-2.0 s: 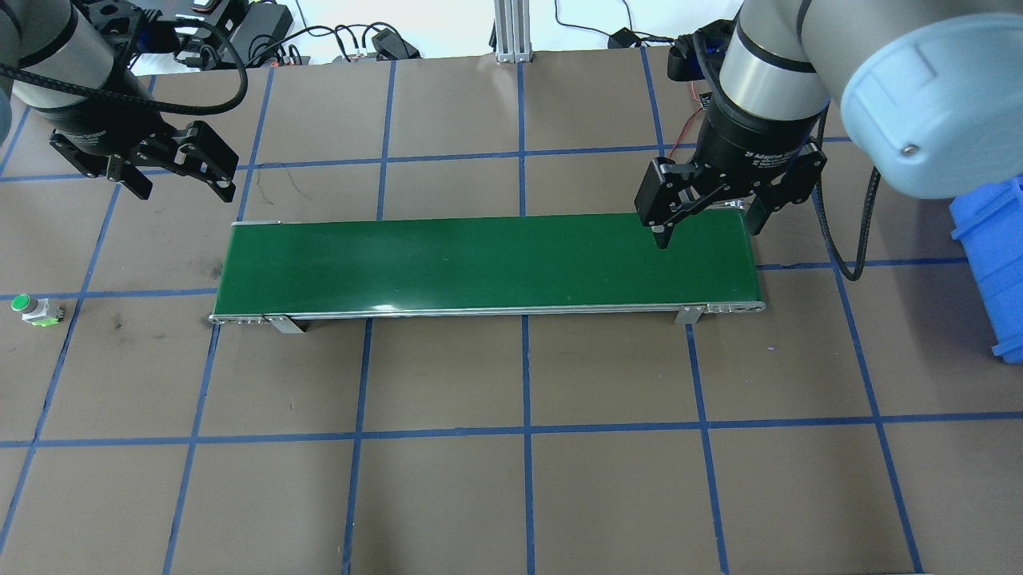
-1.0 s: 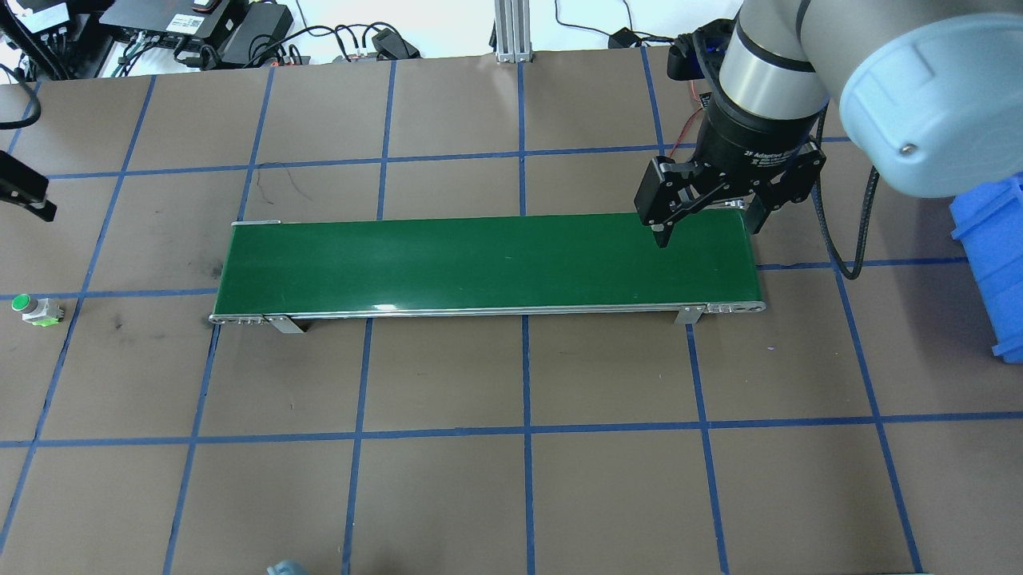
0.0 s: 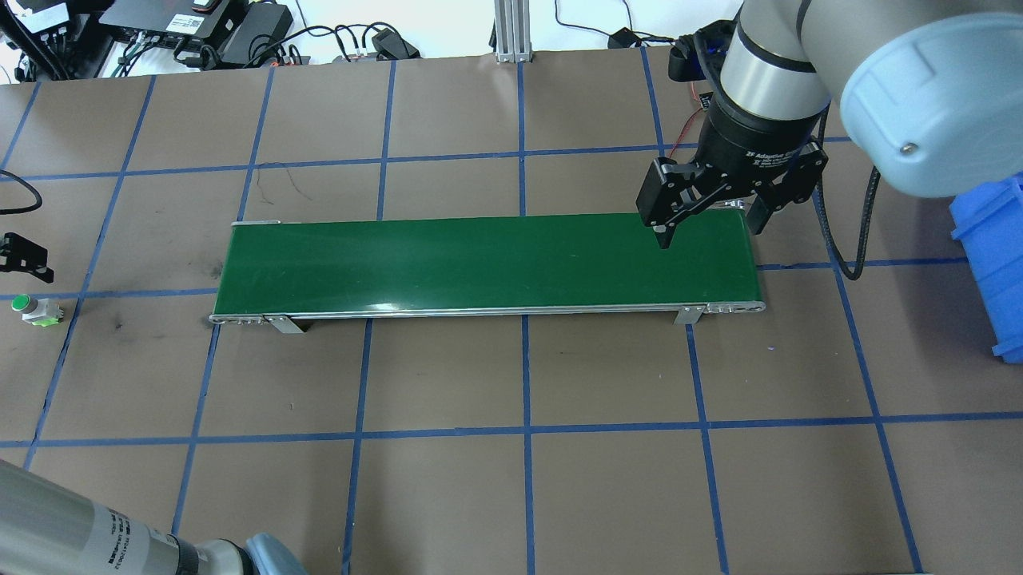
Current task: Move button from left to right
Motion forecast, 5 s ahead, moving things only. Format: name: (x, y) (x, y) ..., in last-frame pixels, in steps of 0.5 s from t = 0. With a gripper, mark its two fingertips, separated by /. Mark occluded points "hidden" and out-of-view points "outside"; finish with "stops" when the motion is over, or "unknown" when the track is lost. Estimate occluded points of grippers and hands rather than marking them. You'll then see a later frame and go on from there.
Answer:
green push button: (37, 310) (37, 310) (37, 310) (35, 307) (23, 279) (117, 215) (187, 211) (210, 233) (225, 249) (240, 253) (270, 254)
robot's left gripper: outside/(43, 275) (10, 307)/(65, 291) (45, 310)/(45, 310) (38, 308)/(38, 308) (22, 279)/(22, 279) (126, 218)/(126, 218) (201, 207)/(201, 207) (225, 241)/(225, 241) (226, 254)/(241, 254) (204, 251)/(261, 251) (214, 246)/(277, 243)

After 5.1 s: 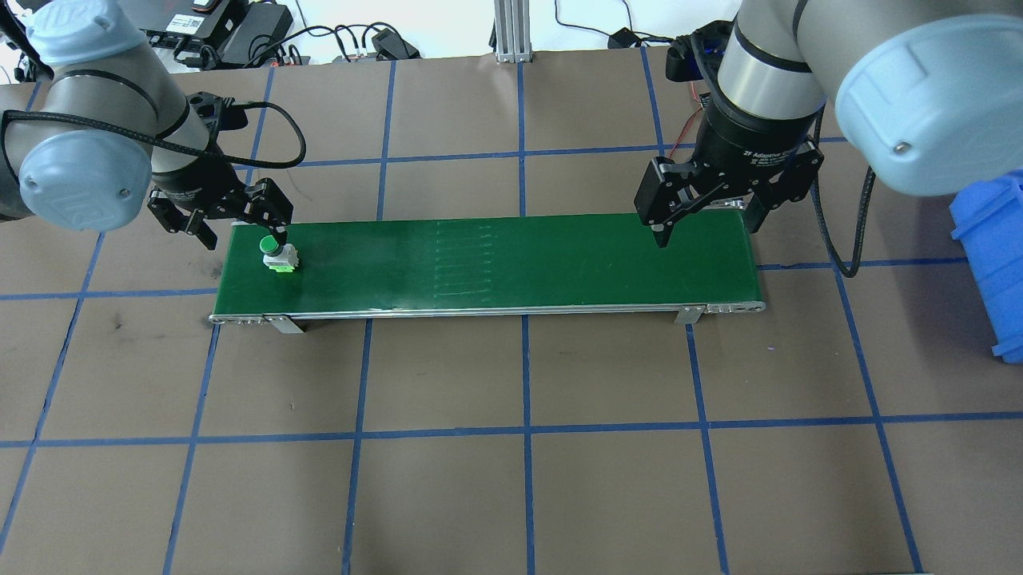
green push button: (278, 254) (309, 252) (340, 252) (373, 251) (404, 250) (436, 249) (466, 249) (500, 247) (536, 246) (570, 245) (608, 244)
robot's left gripper: (215, 244)/(280, 240) (187, 241)/(260, 236) (170, 235)/(247, 230) (169, 239)/(247, 233) (169, 240)/(246, 234) (165, 240)/(243, 234) (160, 243)/(240, 238) stops
robot's right gripper: (661, 239)/(746, 226) (656, 236)/(740, 225) (619, 230)/(696, 226) (621, 231)/(693, 232) (626, 229)/(697, 231) (628, 213)/(694, 211) (623, 204)/(688, 200) (608, 193)/(672, 190) (583, 205)/(640, 210) (570, 220)/(630, 227) (590, 243)/(648, 246)

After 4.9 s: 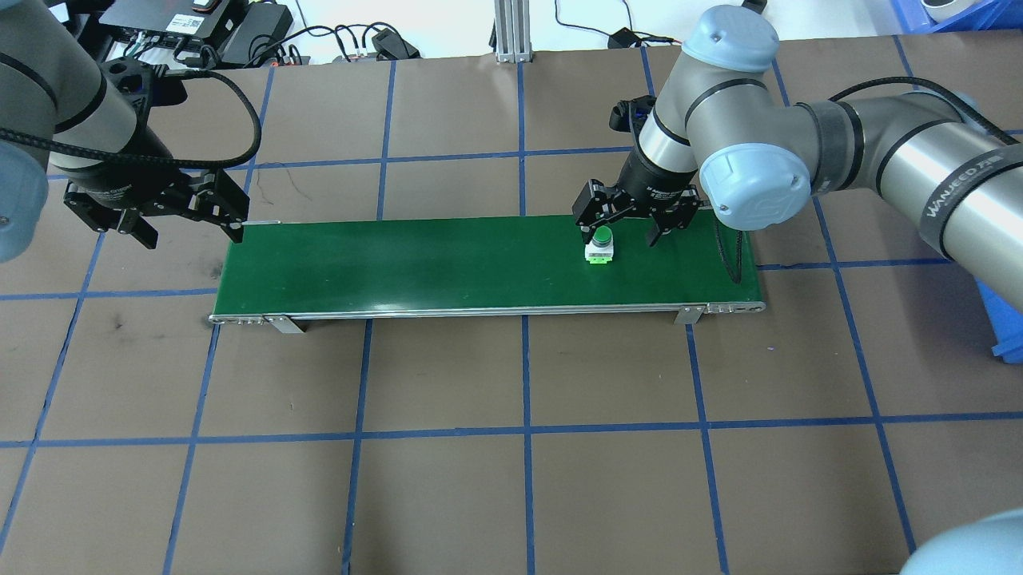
green push button: (599, 244) (635, 243) (666, 236) (799, 189) hidden hidden hidden hidden hidden hidden hidden
robot's right gripper: (585, 237)/(646, 240) (623, 255)/(645, 256) (659, 250)/(659, 250) (758, 198)/(758, 198) (967, 178)/(967, 178) outside outside outside outside (1012, 174)/outside (759, 173)/(854, 157)

